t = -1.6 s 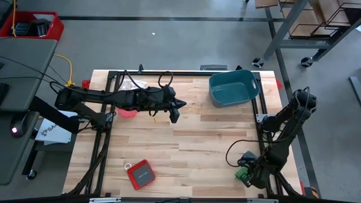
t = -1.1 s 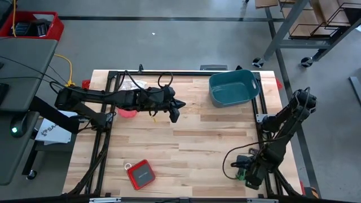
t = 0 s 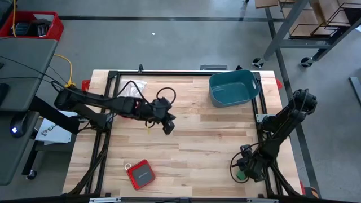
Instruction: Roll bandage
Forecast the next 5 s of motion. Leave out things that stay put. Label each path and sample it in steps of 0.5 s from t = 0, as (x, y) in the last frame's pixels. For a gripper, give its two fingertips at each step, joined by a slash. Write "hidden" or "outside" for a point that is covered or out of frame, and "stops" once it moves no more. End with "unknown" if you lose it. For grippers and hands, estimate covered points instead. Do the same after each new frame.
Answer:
green bandage roll: (244, 175) (235, 169) (227, 163) (219, 155) (213, 148) (209, 145) (206, 141) (204, 143) (204, 153) stops
clear plastic bag: (131, 91) (131, 91) (131, 91) (131, 91) (134, 92) (152, 96) (166, 105) (166, 130) (167, 142) (166, 149) (170, 145)
robot's left gripper: (175, 118)/(175, 118) (164, 124)/(164, 124) (152, 95)/(154, 97) (134, 90)/(142, 95) (134, 92)/(141, 97) (150, 97)/(150, 97) (156, 108)/(156, 108) (155, 134)/(155, 134) (155, 138)/(155, 138) (151, 148)/(151, 148) (156, 140)/(156, 140)
robot's right gripper: (249, 173)/(244, 163) (248, 168)/(245, 164) (234, 163)/(234, 162) (222, 156)/(222, 155) (217, 153)/(218, 152) (220, 154)/(220, 153) (206, 145)/(207, 144) (204, 144)/(207, 138) (204, 145)/(206, 139) (187, 140)/(186, 131) (186, 137)/(185, 127)

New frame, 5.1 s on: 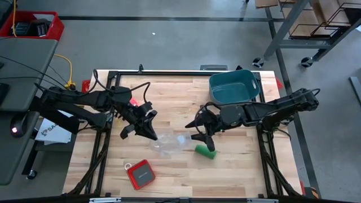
clear plastic bag: (171, 144) (175, 138) (170, 131) (149, 124) (132, 123) (130, 124) (135, 124) (139, 123) (141, 123) stops
robot's left gripper: (157, 139)/(157, 139) (161, 131)/(161, 131) (161, 128)/(161, 129) (162, 119)/(162, 122) (144, 120)/(145, 123) (130, 123)/(131, 131) (130, 128)/(133, 135) (143, 127)/(148, 129) (135, 124)/(140, 126) (127, 128)/(133, 128) (129, 127)/(131, 127)
robot's right gripper: (186, 137)/(185, 127) (187, 137)/(186, 128) (191, 126)/(191, 126) (197, 127)/(197, 127) (198, 127)/(198, 127) (197, 128)/(197, 128) (198, 128)/(198, 128) (199, 126)/(199, 126) (202, 126)/(202, 126) stops

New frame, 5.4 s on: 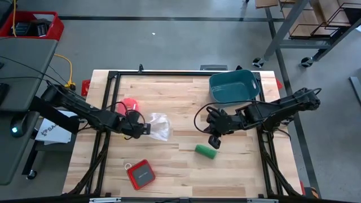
clear plastic bag: (158, 127) (173, 113) (191, 100) (198, 94) (199, 93) (200, 93) (199, 92) (194, 94) (193, 96) (195, 97) (197, 97)
robot's left gripper: (145, 130)/(145, 130) (160, 120)/(160, 120) (176, 102)/(176, 102) (185, 97)/(185, 97) (184, 97)/(184, 97) (185, 96)/(185, 96) (187, 99)/(187, 99) (182, 98)/(182, 98) (177, 104)/(178, 105) (172, 110)/(173, 119) (181, 112)/(181, 123)
robot's right gripper: (204, 131)/(204, 131) (195, 132)/(195, 130) (194, 116)/(194, 106) (197, 111)/(198, 103) (195, 110)/(197, 102) (192, 111)/(193, 102) (197, 107)/(199, 99) (201, 101)/(203, 94) (203, 106)/(203, 106) (200, 115)/(200, 115) (188, 113)/(188, 113)

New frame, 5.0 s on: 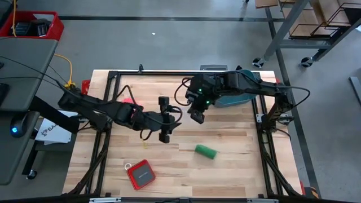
clear plastic bag: (197, 97) (197, 97) (197, 97) (198, 97) (198, 96) (199, 96) (204, 94) (208, 94) stops
robot's left gripper: (181, 112)/(181, 123) (183, 109)/(183, 120) (185, 112)/(184, 122) (183, 122)/(183, 127) (179, 130)/(179, 131) (180, 123)/(180, 126) (191, 131)/(189, 141) (205, 148)/(201, 158) (204, 144)/(201, 154) stops
robot's right gripper: (188, 113)/(188, 113) (190, 114)/(190, 114) (190, 113)/(190, 113) (189, 109)/(189, 109) (188, 106)/(188, 106) (188, 107)/(188, 107) (206, 102)/(206, 102) (217, 92)/(217, 92) stops

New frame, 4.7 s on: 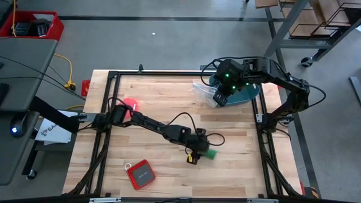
green bandage roll: (206, 152) (206, 152) (205, 154) (197, 133) (181, 99) (175, 101) (174, 107) (173, 113) (173, 114) stops
clear plastic bag: (209, 94) (209, 94) (210, 94) (206, 94) (200, 94) (197, 97) (188, 102) (181, 106) (182, 105) (182, 104) (181, 109)
robot's left gripper: (206, 146)/(204, 155) (206, 146)/(204, 156) (204, 155)/(204, 156) (194, 140)/(194, 141) (176, 96)/(177, 97) (170, 106)/(170, 108) (167, 114)/(167, 115) (166, 116)/(167, 117) (168, 117)/(169, 118) (168, 111)/(168, 112) (171, 116)/(172, 117)
robot's right gripper: (216, 93)/(216, 93) (216, 93)/(216, 93) (216, 93)/(216, 93) (217, 94)/(217, 94) (191, 104)/(191, 104) (187, 110)/(187, 110) (185, 106)/(185, 106) (183, 108)/(183, 108) (181, 110)/(181, 110) (181, 115)/(181, 115) (174, 120)/(174, 120)

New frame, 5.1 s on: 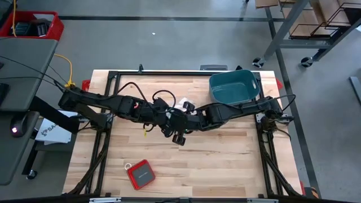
green bandage roll: (172, 116) (170, 119) (164, 128) (155, 141) (155, 139) (159, 129) (161, 127) (161, 129) (162, 132) (159, 120) (155, 104)
clear plastic bag: (181, 111) (176, 117) (168, 128) (160, 140) (159, 141) (161, 132) (163, 130) (165, 132) (166, 134) (162, 123) (157, 108)
robot's left gripper: (170, 118)/(171, 119) (164, 117)/(166, 119) (162, 118)/(165, 123) (157, 107)/(161, 114) (143, 97)/(144, 107) (144, 94)/(144, 109) (144, 109)/(141, 125) (152, 120)/(147, 136) (153, 130)/(153, 131) (139, 115)/(139, 115) (141, 101)/(141, 101)
robot's right gripper: (173, 125)/(173, 125) (166, 139)/(166, 139) (164, 141)/(164, 141) (165, 145)/(165, 145) (165, 131)/(165, 131) (171, 126)/(171, 126) (173, 130)/(173, 130) (173, 131)/(173, 131) (173, 130)/(173, 130) (170, 115)/(166, 110) (183, 105)/(180, 96)

